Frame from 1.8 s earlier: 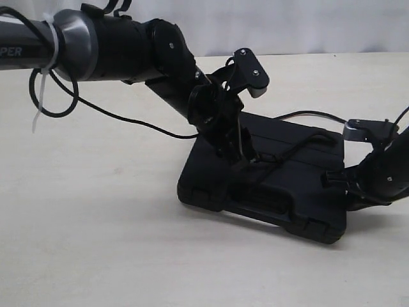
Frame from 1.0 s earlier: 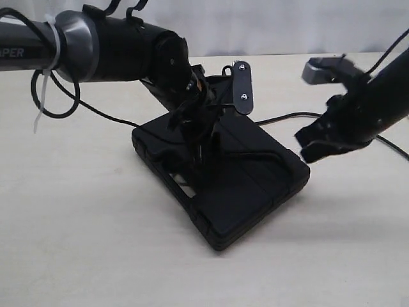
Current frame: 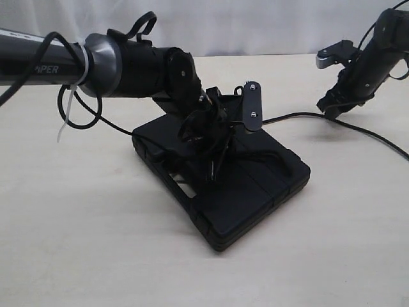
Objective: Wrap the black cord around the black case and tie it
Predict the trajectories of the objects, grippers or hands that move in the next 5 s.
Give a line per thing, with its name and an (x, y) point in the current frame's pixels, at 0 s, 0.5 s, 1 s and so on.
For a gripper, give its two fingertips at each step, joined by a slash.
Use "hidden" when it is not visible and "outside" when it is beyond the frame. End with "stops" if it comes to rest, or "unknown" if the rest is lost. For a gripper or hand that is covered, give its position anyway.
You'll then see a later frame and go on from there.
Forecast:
black plastic case: (221, 173) (221, 173) (222, 173) (223, 173) (229, 169) (235, 164) (235, 162) (234, 159) stops
black cord: (276, 136) (268, 137) (257, 130) (245, 123) (242, 117) (240, 111) (228, 111) (218, 109) (216, 107) (216, 107) (227, 103)
robot's left gripper: (232, 157)/(232, 159) (232, 157)/(232, 159) (236, 151)/(236, 154) (240, 142)/(240, 145) (243, 146)/(244, 148) (246, 113)/(247, 115) (223, 103)/(224, 104) (200, 94)/(201, 95) (196, 94)/(197, 95) (196, 94)/(197, 95) (198, 99)/(207, 107)
robot's right gripper: (327, 118)/(342, 110) (322, 122)/(324, 121) (289, 71)/(290, 71) (252, 71)/(254, 71) (249, 68)/(250, 69) (244, 73)/(246, 73) (239, 74)/(241, 75) (220, 83)/(221, 83) (219, 64)/(242, 66) (225, 122)/(245, 123) (237, 122)/(239, 121)

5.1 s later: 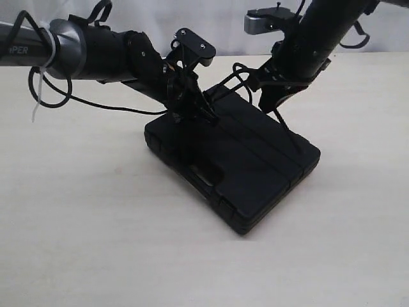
black plastic case: (232, 157) (232, 157) (232, 157) (224, 179) (222, 183) (222, 183) (223, 182) stops
black cord: (230, 102) (243, 109) (259, 102) (285, 126) (291, 131) (291, 131) (291, 133) (291, 135) (291, 138) (291, 143) (291, 146)
robot's left gripper: (195, 100)/(212, 115) (210, 95)/(220, 98) (220, 105)/(220, 105) (220, 126)/(220, 126) (258, 121)/(258, 121) (307, 120)/(307, 120) (280, 123)/(280, 123) (251, 113)/(251, 113) (234, 106)/(234, 106) (239, 94)/(239, 94) (239, 70)/(239, 70)
robot's right gripper: (260, 111)/(262, 110) (278, 134)/(280, 133) (317, 110)/(320, 108) (404, 57)/(407, 55) (401, 54)/(405, 52) (398, 55)/(402, 53) (408, 49)/outside outside outside outside (362, 128)/(388, 122)

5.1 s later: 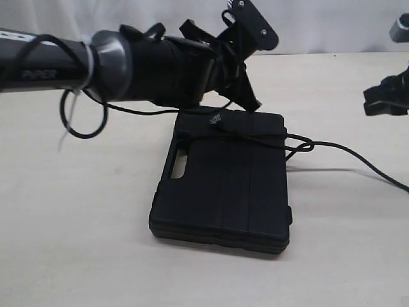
robot's left gripper: (233, 62)/(233, 62) (176, 36)/(176, 36) outside outside outside outside outside outside outside outside outside
robot's right gripper: (363, 111)/(383, 108) (350, 107)/(352, 107) (383, 39)/(386, 39) outside outside stops

